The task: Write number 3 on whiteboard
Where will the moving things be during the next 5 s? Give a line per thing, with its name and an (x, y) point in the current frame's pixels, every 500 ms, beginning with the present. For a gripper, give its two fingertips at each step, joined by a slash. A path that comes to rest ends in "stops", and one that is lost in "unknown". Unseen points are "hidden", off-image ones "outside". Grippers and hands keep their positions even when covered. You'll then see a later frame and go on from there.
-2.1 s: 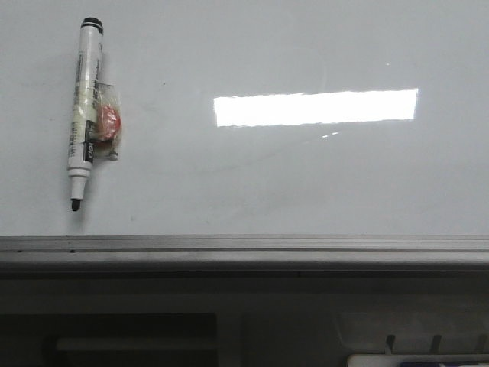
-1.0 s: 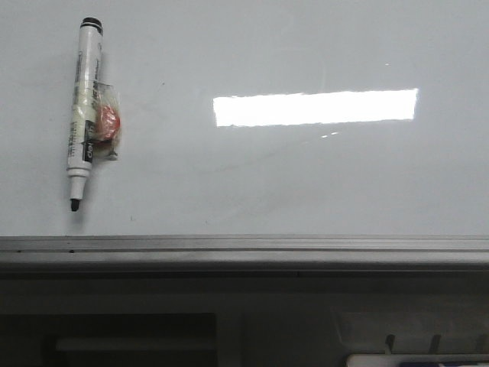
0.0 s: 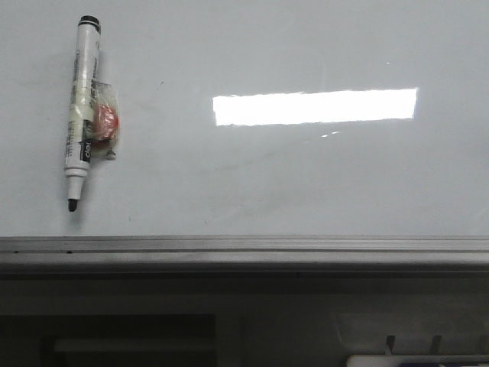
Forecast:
white marker with taped red magnet: (87, 114) (87, 114) (87, 114) (87, 113) (86, 110) (86, 107) (70, 40) (59, 21) (59, 25) (53, 29) (37, 45)
left gripper: outside outside outside (74, 164)/(27, 183) (84, 163)/(46, 180) (94, 162)/(64, 177) (73, 36)/(56, 43) (61, 0)/(46, 2) (59, 0)/(44, 8) (57, 0)/(36, 15) (55, 17)/(19, 36)

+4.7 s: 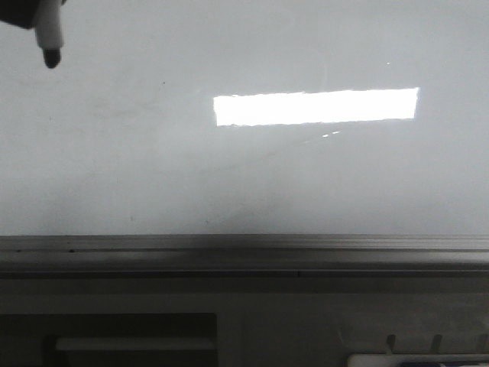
white marker with taped red magnet: (49, 32) (29, 54) (95, 55) hidden hidden hidden (260, 2) (220, 16) (287, 19) (261, 56) (217, 93)
left gripper: (58, 0)/(32, 20) (53, 28)/(11, 47) outside outside outside outside outside outside outside outside outside

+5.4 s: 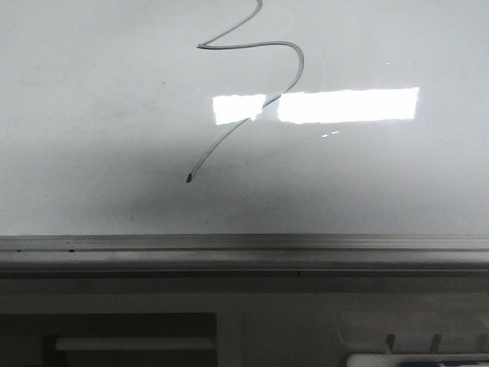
left gripper: outside outside outside outside outside outside outside (144, 22)/(113, 32) (139, 37)/(111, 49) stops

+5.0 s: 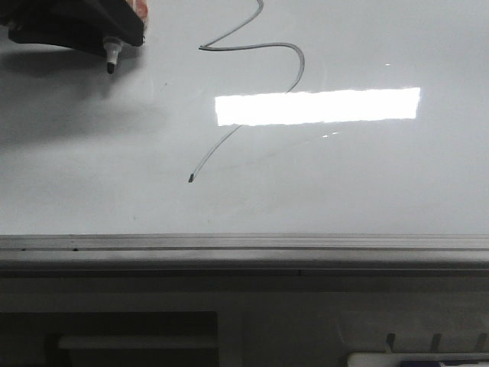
left gripper: (138, 35)/(108, 49) (143, 15)/(99, 43) (96, 0)/(65, 20) outside outside outside outside outside outside outside outside

